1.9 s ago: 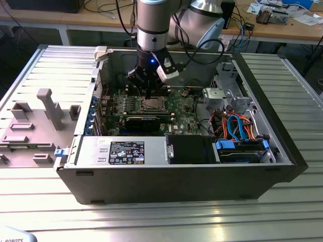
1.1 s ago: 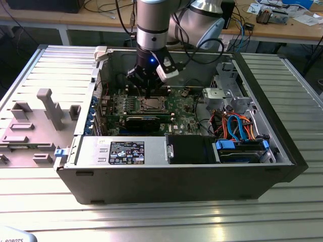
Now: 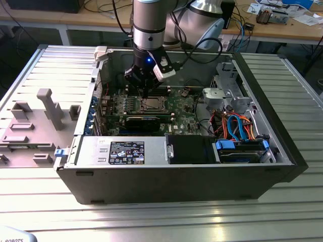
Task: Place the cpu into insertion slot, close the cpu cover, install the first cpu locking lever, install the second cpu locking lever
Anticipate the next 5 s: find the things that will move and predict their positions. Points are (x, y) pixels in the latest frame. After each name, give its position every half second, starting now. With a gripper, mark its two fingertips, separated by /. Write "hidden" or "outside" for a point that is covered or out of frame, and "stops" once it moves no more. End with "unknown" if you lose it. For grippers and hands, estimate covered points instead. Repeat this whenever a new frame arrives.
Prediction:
gripper: (146, 97)/(146, 97) (146, 97)/(145, 97) (145, 97)/(145, 97) (143, 97)/(142, 97) (140, 97)/(140, 97) (139, 95)/(139, 95) (135, 94)/(134, 94) (133, 91)/(133, 91) (132, 90)/(132, 90) (132, 87)/(131, 87) (132, 84)/(132, 84)

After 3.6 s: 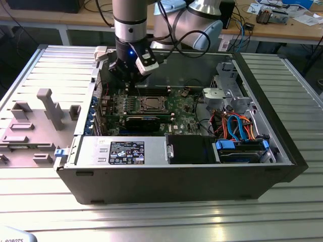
gripper: (133, 91)/(133, 91) (132, 89)/(132, 89) (132, 87)/(131, 87) (132, 84)/(132, 84) (132, 84)/(132, 84) (133, 84)/(133, 84) stops

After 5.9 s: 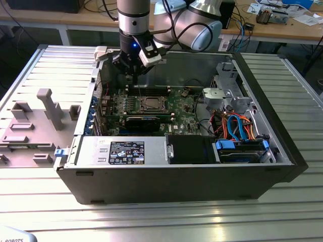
metal cpu locking lever: (139, 89) (139, 89) (139, 89) (140, 89) (140, 89) (140, 89) (140, 89) (140, 89) (141, 89) (141, 89) (146, 91)

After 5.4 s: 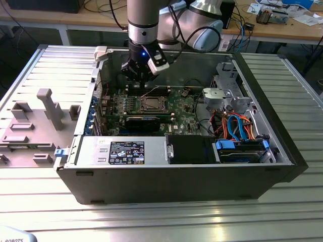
gripper: (143, 90)/(143, 90) (144, 91)/(144, 91) (145, 91)/(144, 91) (145, 91)/(144, 91) (145, 93)/(144, 93) (146, 94)/(145, 94) (148, 94)/(148, 94) (150, 94)/(150, 94) (152, 94)/(152, 94) stops

